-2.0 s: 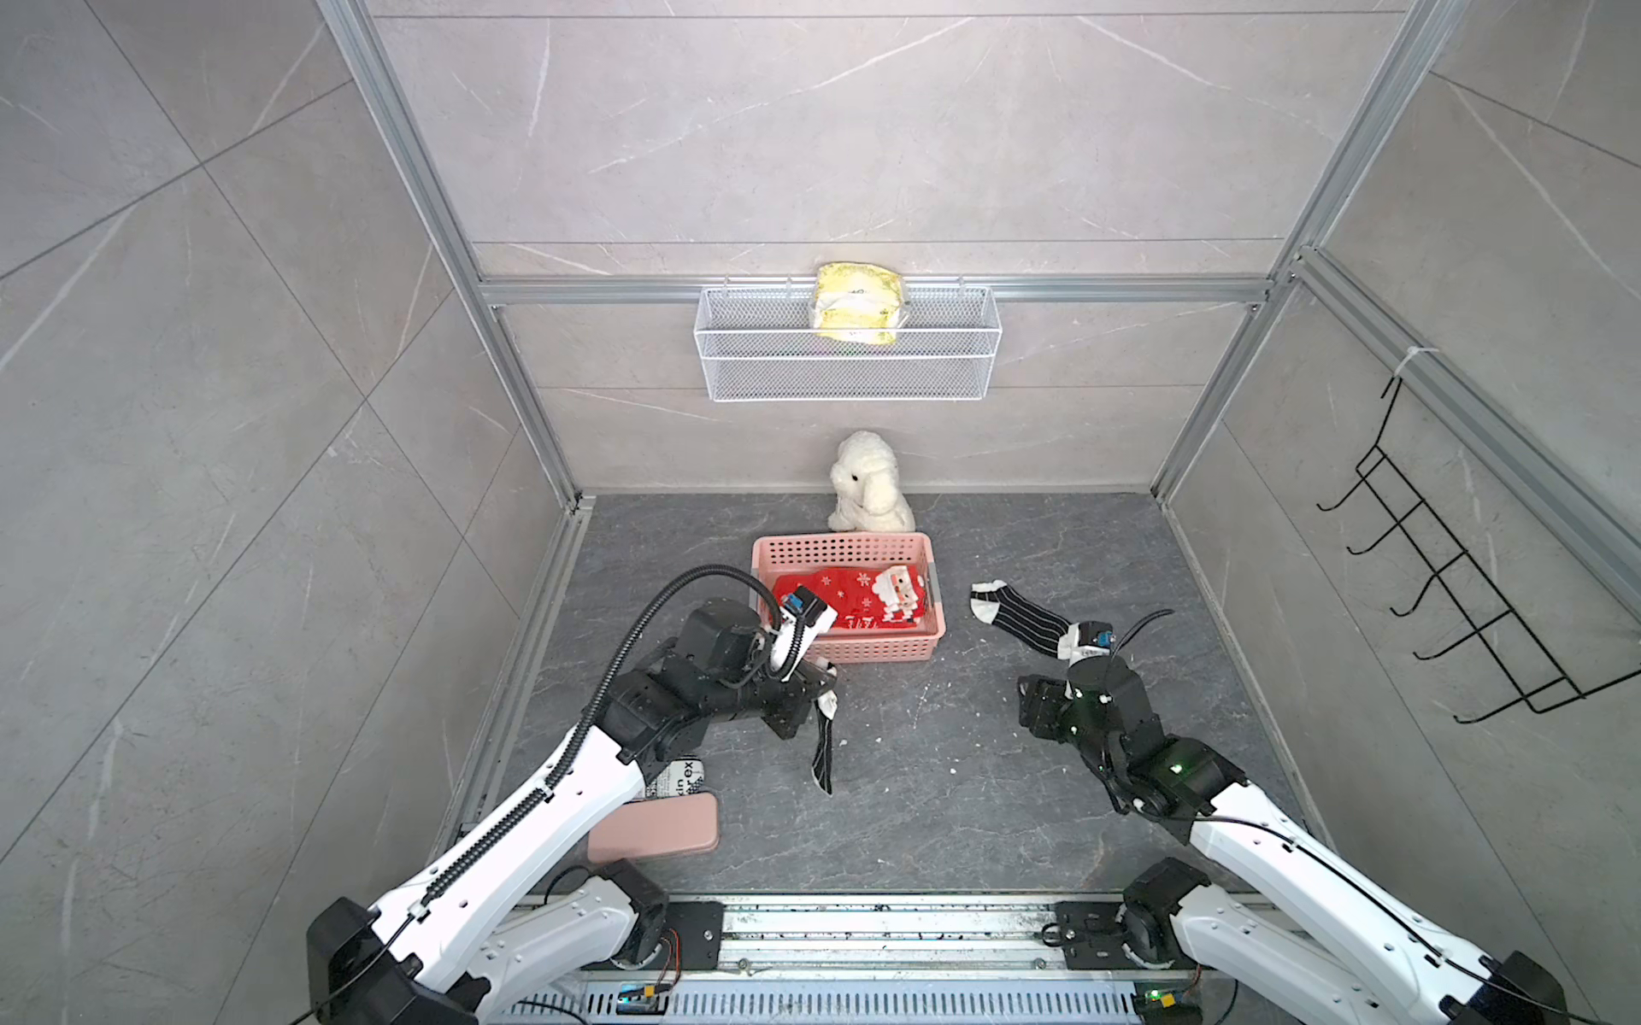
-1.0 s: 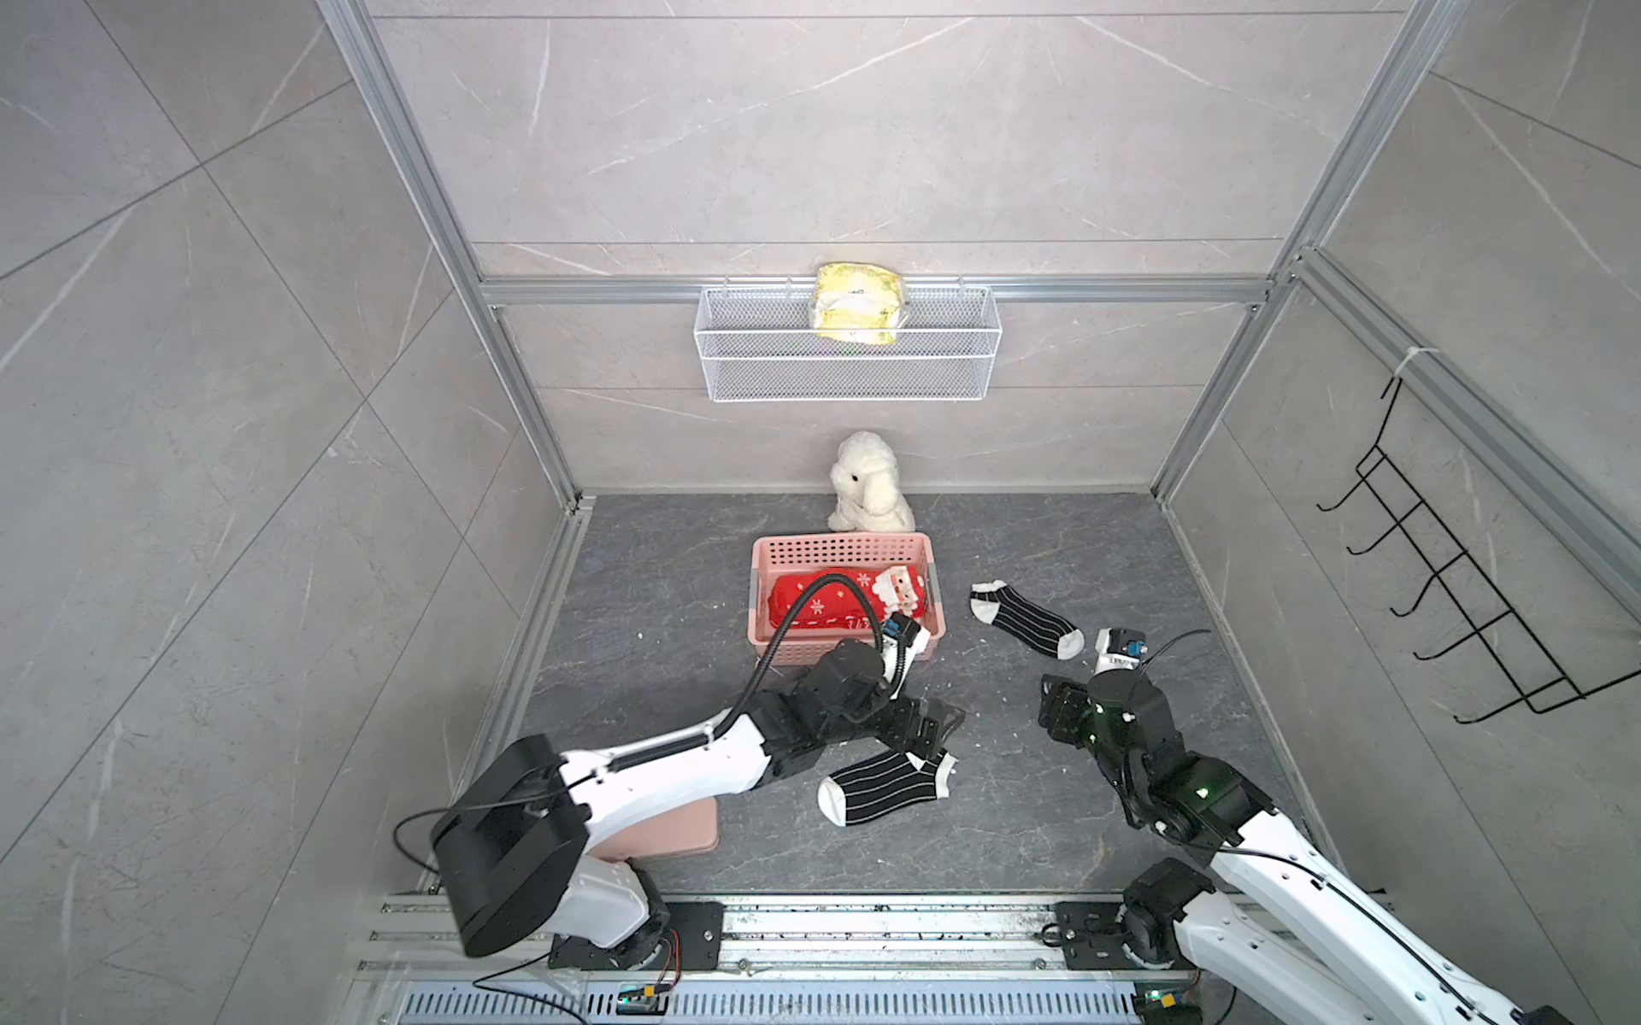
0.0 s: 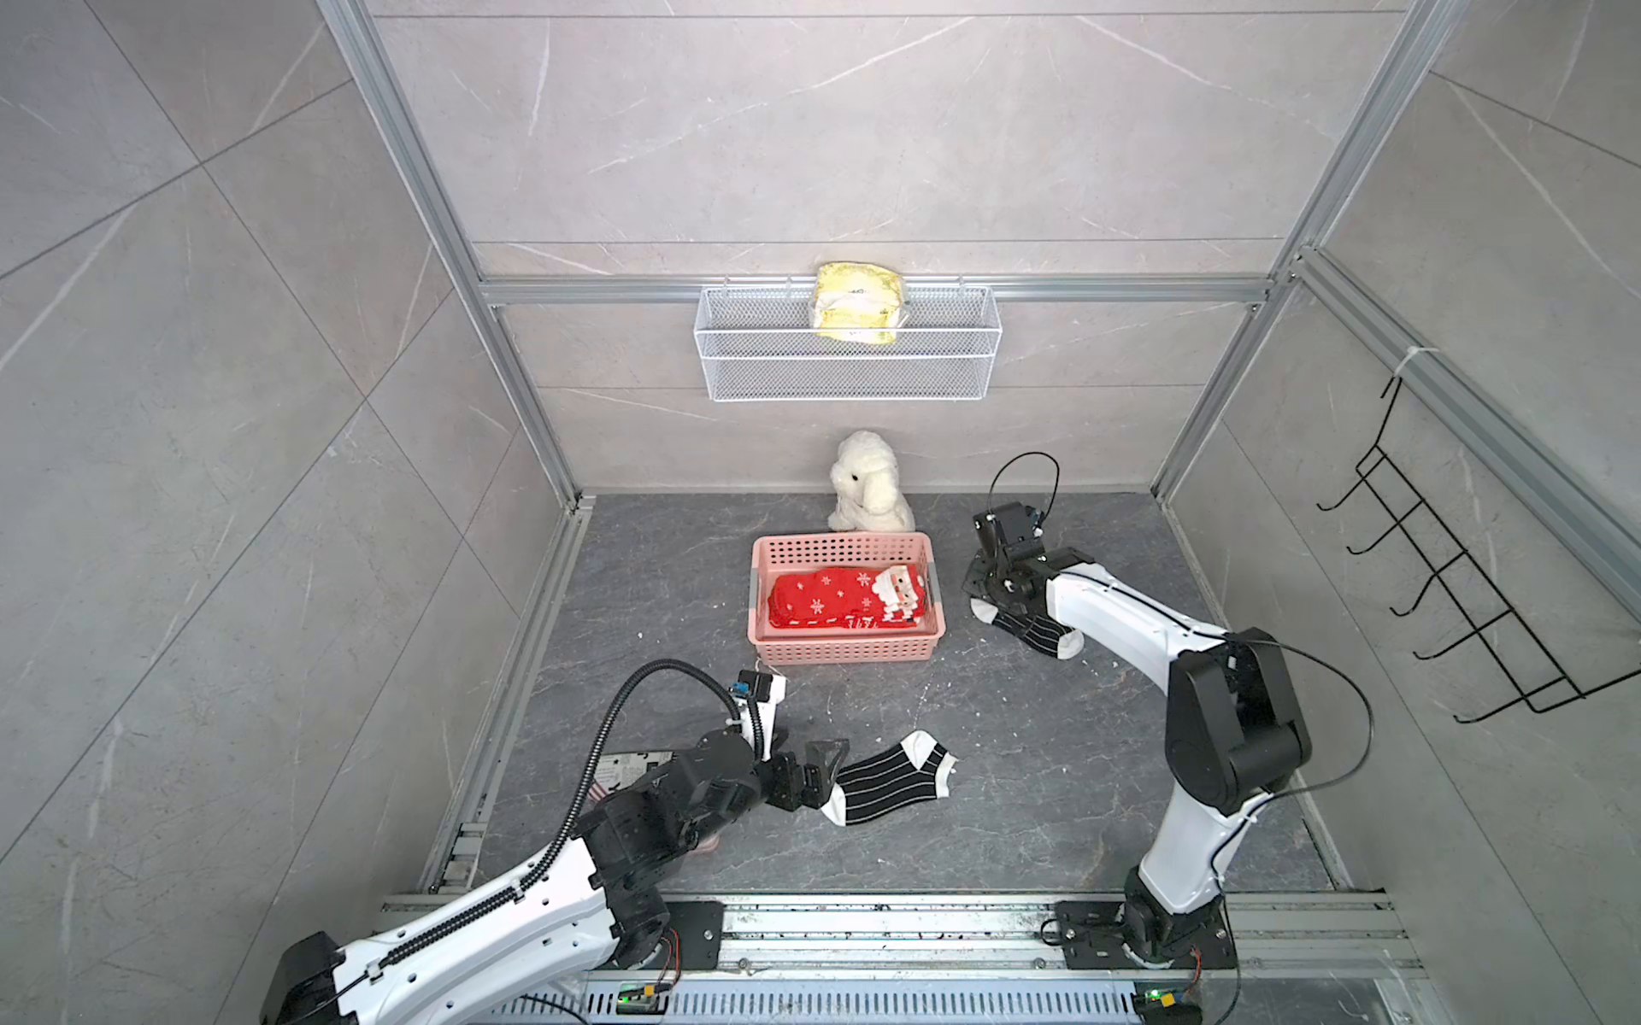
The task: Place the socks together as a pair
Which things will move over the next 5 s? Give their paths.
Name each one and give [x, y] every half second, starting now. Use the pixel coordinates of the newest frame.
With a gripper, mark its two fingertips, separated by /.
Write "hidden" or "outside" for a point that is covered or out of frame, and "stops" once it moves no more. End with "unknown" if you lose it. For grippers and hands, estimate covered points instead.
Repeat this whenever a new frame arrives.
black striped sock: [1026, 618] [1026, 618] [1026, 618] [1031, 623] [1037, 620] [1033, 633] [1008, 677] [964, 692] [938, 702] [910, 730] [882, 758]
left gripper: [846, 741]/[828, 799] [838, 748]/[818, 810] [831, 756]/[810, 815] [830, 755]/[809, 815] [848, 749]/[825, 810] [914, 748]/[885, 808] [971, 752]/[934, 814] [977, 741]/[931, 805] [956, 730]/[936, 789] [929, 738]/[917, 791] [903, 746]/[897, 792]
right gripper: [972, 592]/[987, 561] [959, 587]/[982, 577] [962, 589]/[982, 586] [972, 599]/[984, 596] [1006, 602]/[1014, 597] [1042, 617]/[1046, 608] [1013, 653]/[1016, 643] [969, 671]/[972, 661] [944, 674]/[946, 664] [955, 711]/[973, 666] [967, 748]/[1000, 669]

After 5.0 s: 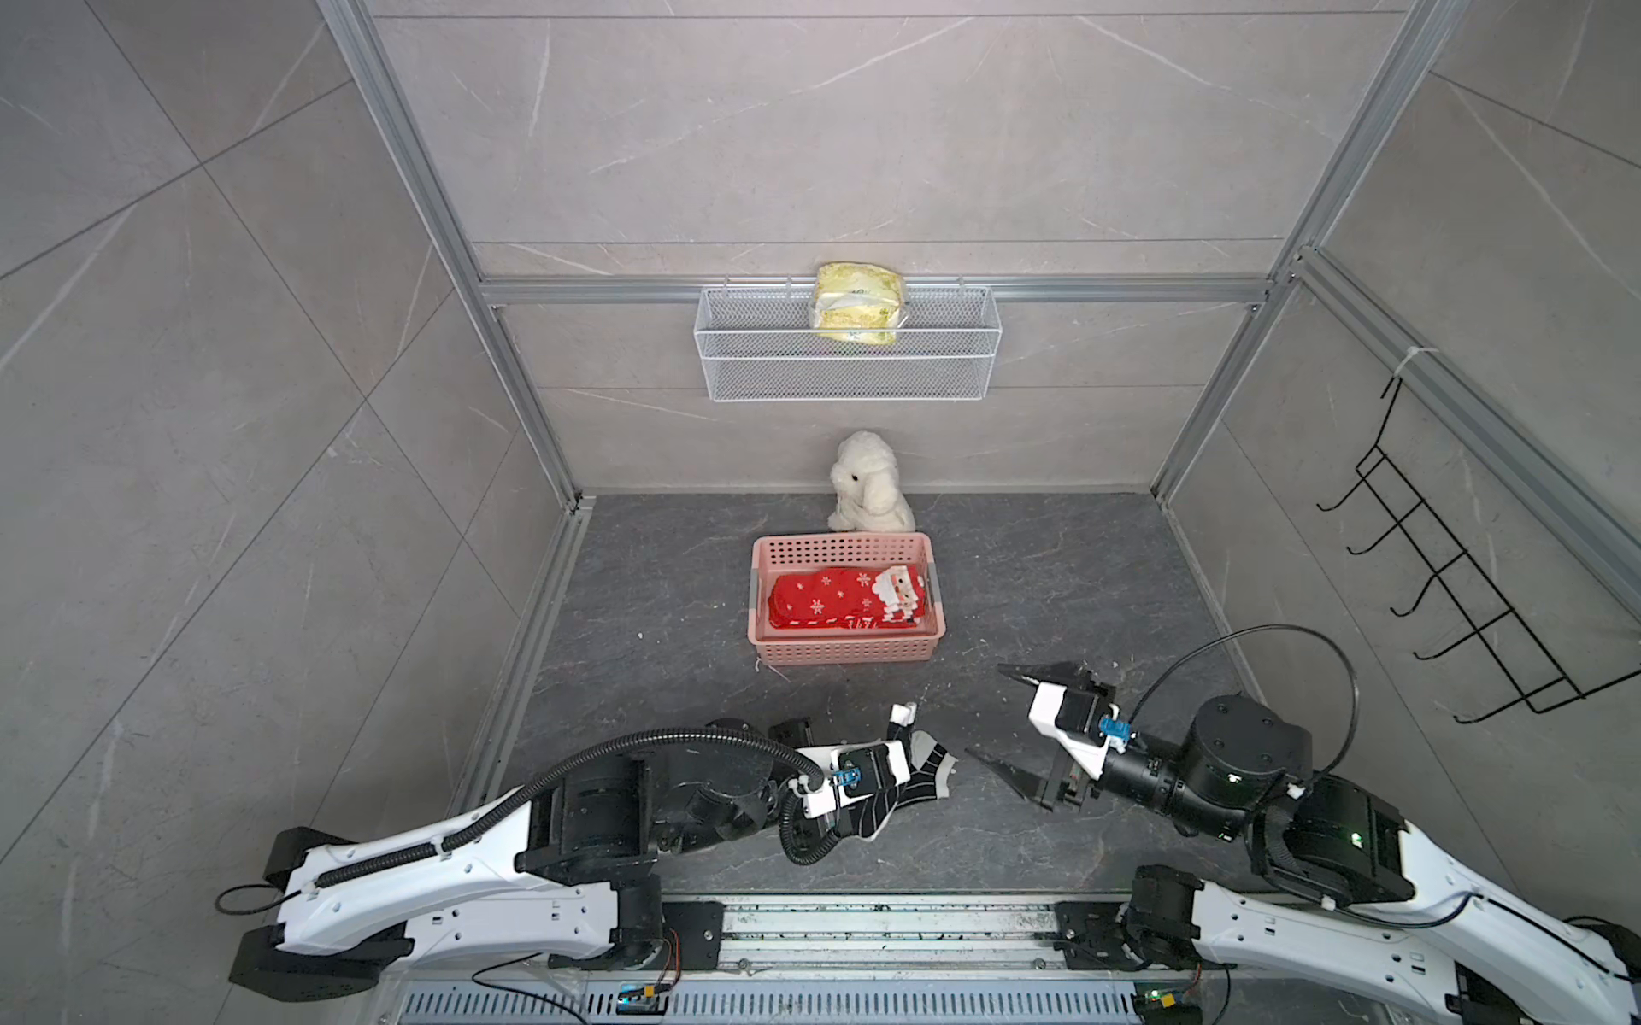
black striped sock: [882, 758] [879, 764] [874, 766] [875, 766] [874, 760] [874, 761] [847, 762] [821, 759] [837, 766] [870, 775] [885, 779]
left gripper: [903, 746]/[897, 792] [887, 764]/[887, 802] [877, 766]/[877, 807] [863, 767]/[864, 808] [829, 740]/[852, 807] [792, 714]/[809, 810] [788, 733]/[775, 813] [782, 737]/[778, 810] [792, 745]/[794, 808] [813, 761]/[819, 809] [830, 771]/[838, 810]
right gripper: [967, 748]/[1000, 669] [915, 794]/[936, 707] [895, 789]/[910, 712] [889, 781]/[903, 729] [900, 755]/[906, 734] [911, 735]/[914, 724] [875, 736]/[878, 726] [836, 736]/[839, 726] [859, 750]/[861, 734] [912, 770]/[912, 744] [936, 779]/[936, 747]

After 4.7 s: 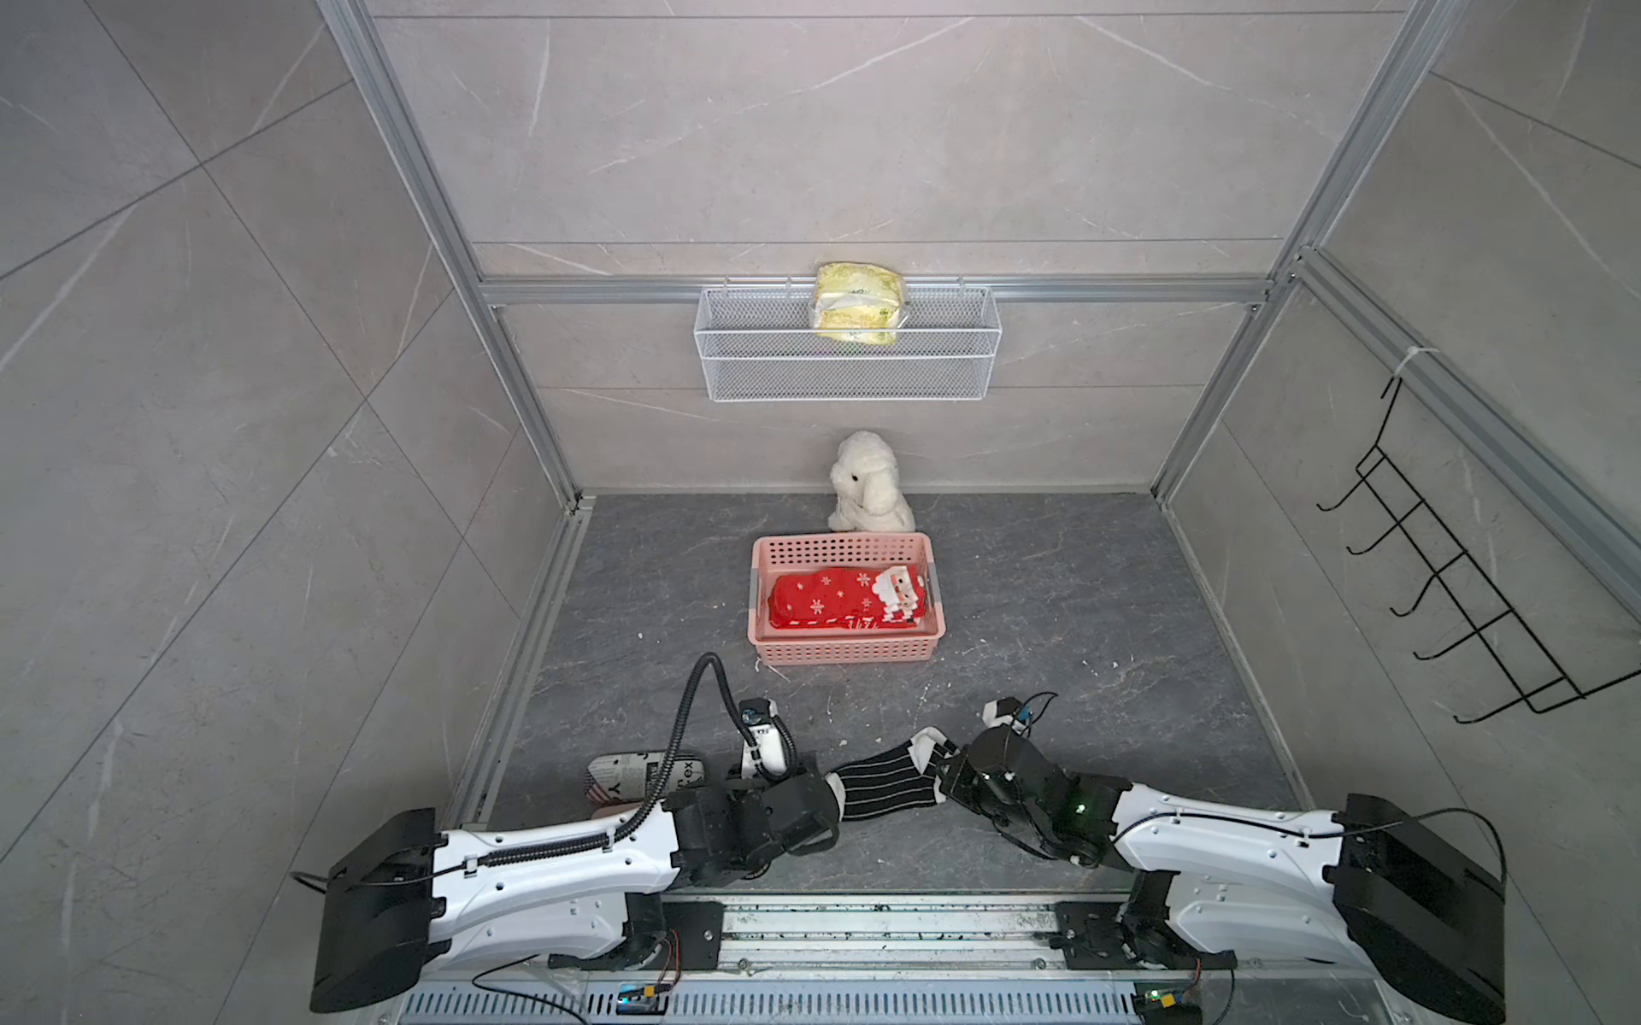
left gripper: [823, 769]/[831, 810] [836, 774]/[844, 810] [849, 784]/[854, 807] [847, 788]/[850, 805] [848, 791]/[850, 803] [850, 790]/[853, 800] [853, 786]/[855, 796] [857, 784]/[859, 794] [859, 784]/[862, 794] [856, 785]/[859, 795] [846, 789]/[849, 799]

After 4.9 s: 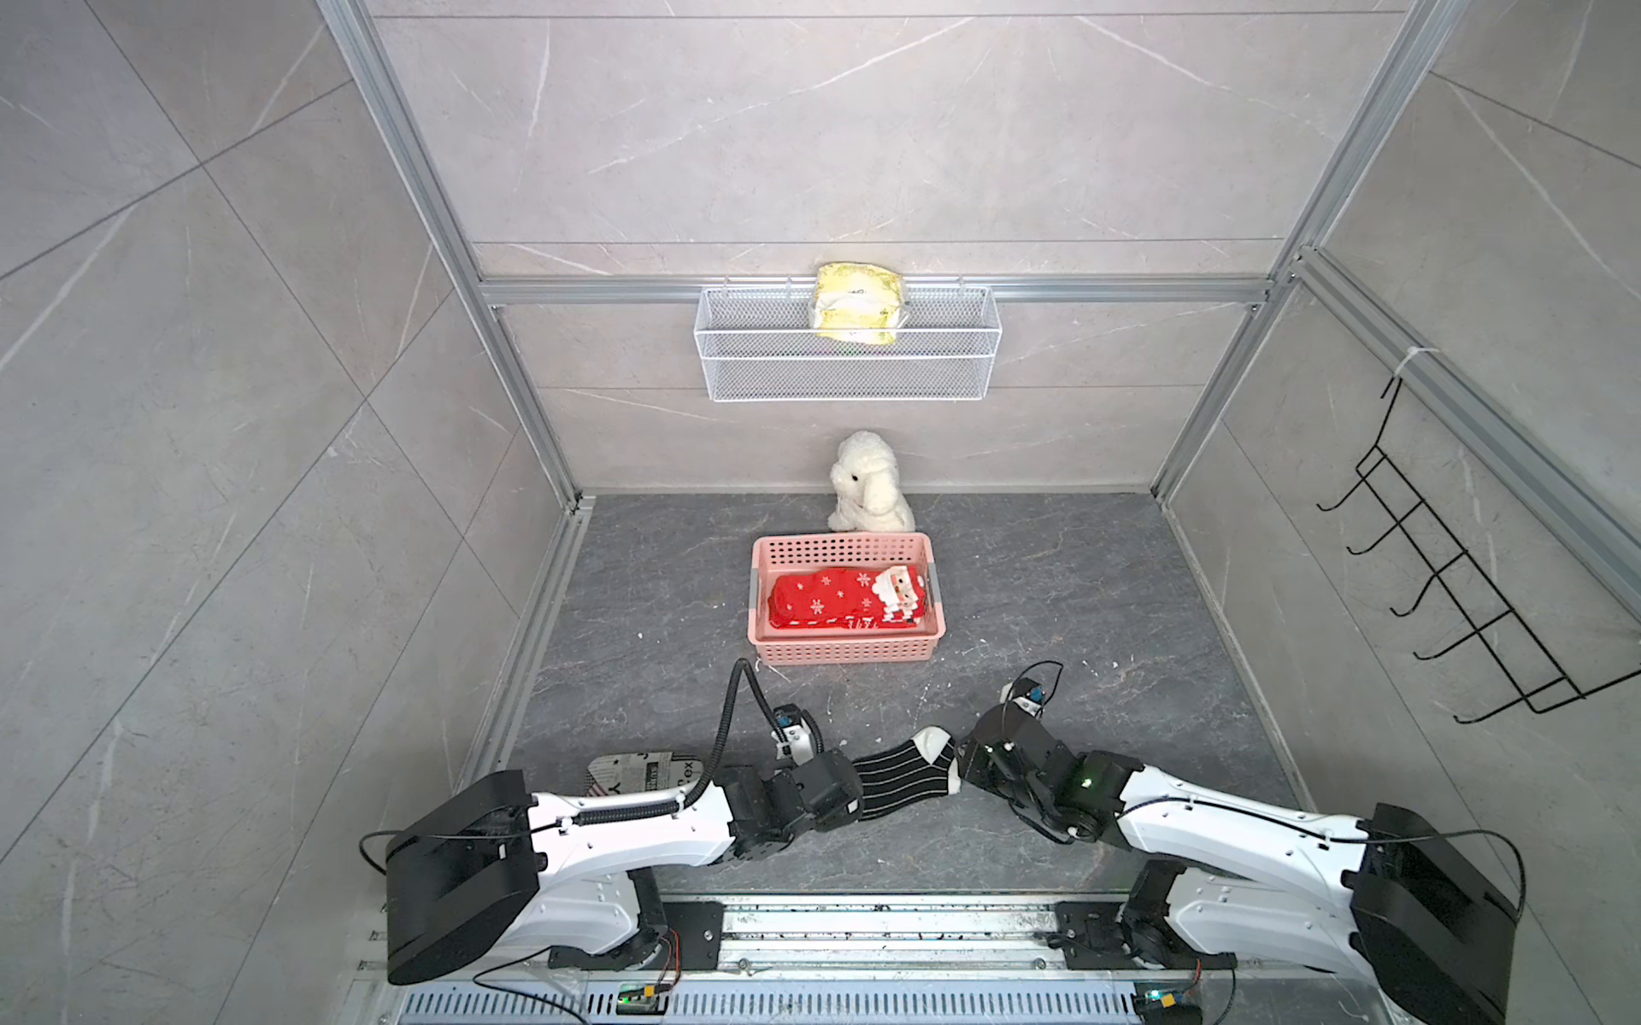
black striped sock: [892, 779] [892, 779] [893, 779] [897, 776] [897, 769] [885, 723] [854, 617] [850, 601] [846, 587] stops
black striped sock: [890, 776] [890, 776] [890, 776] [895, 774] [894, 766] [883, 720] [854, 614] [850, 599] stops
left gripper: [846, 789]/[849, 799] [848, 789]/[850, 799] [852, 789]/[855, 799] [862, 784]/[864, 794] [860, 776]/[863, 786] [841, 725]/[844, 736] [808, 616]/[810, 627] [806, 600]/[808, 610] [805, 584]/[805, 594] [809, 568]/[806, 590] [809, 548]/[805, 589]
right gripper: [956, 766]/[956, 756] [951, 766]/[951, 756] [946, 766]/[946, 756] [949, 763]/[949, 753] [948, 753]/[948, 743] [941, 708]/[941, 698] [902, 609]/[905, 598] [892, 591]/[894, 580] [882, 574]/[885, 563] [892, 572]/[901, 546] [927, 566]/[939, 526]

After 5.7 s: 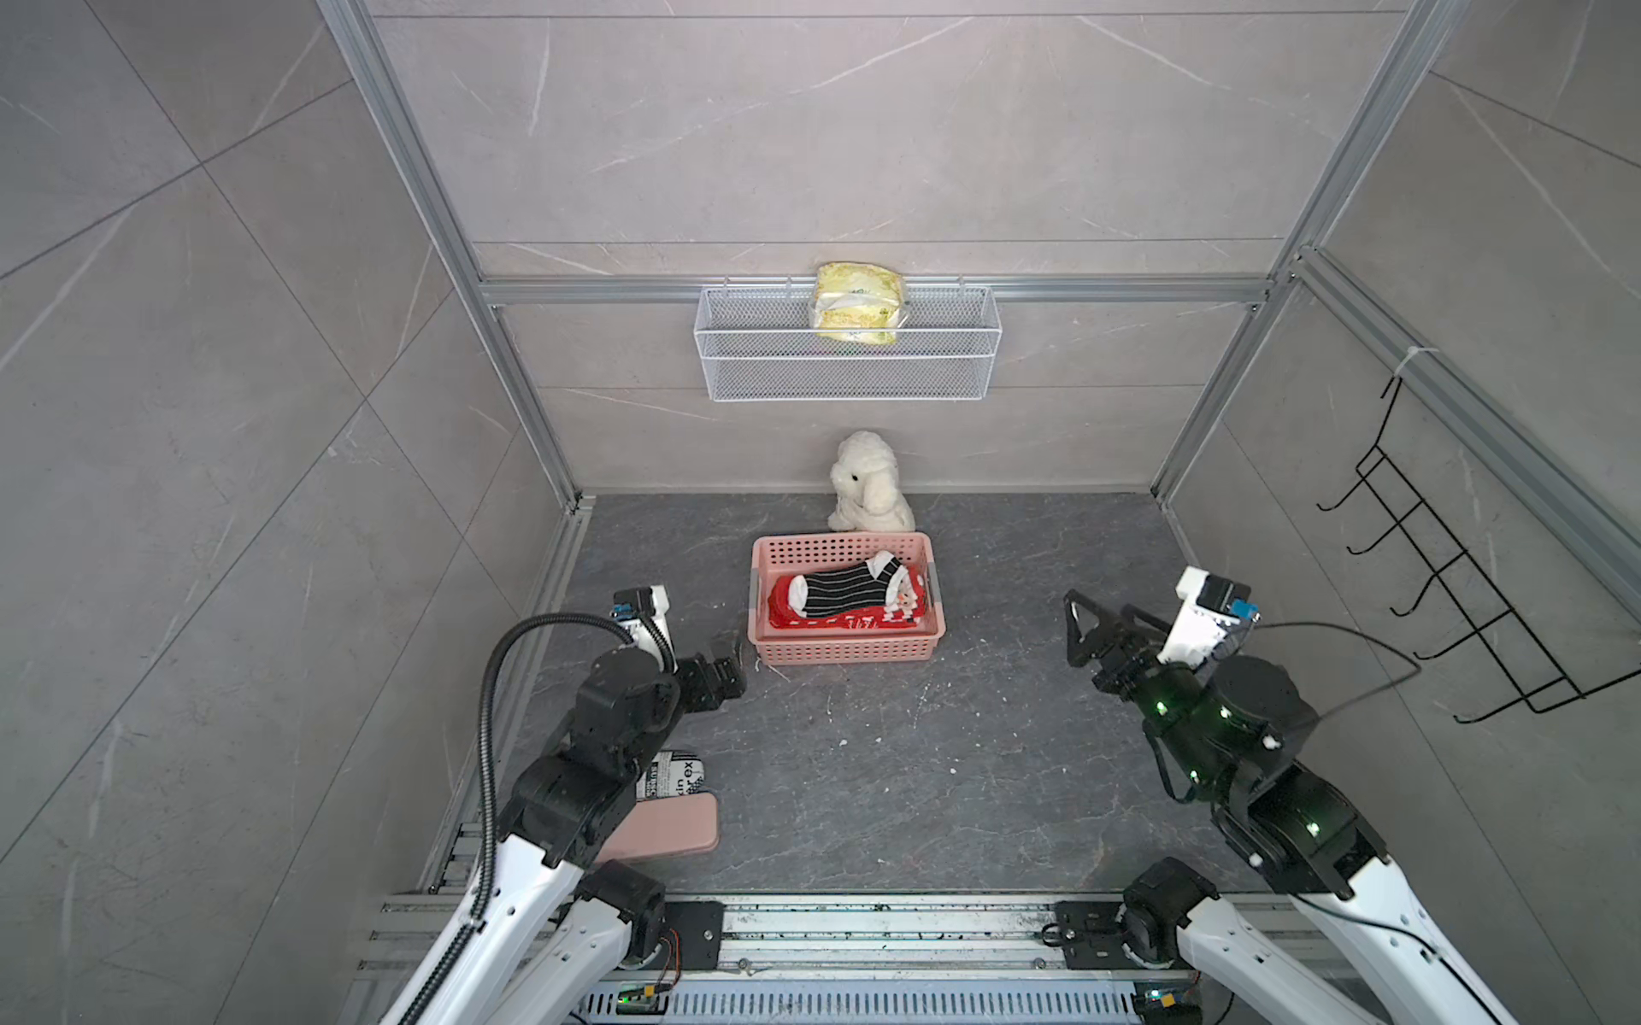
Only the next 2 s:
left gripper: [738, 651]/[741, 692] [683, 661]/[718, 695] [618, 671]/[708, 664] [605, 659]/[700, 651] [595, 651]/[687, 641]
right gripper: [1072, 661]/[1069, 594] [1069, 690]/[1104, 643] [1023, 659]/[1118, 659] [1036, 633]/[1131, 635] [1033, 638]/[1128, 641]

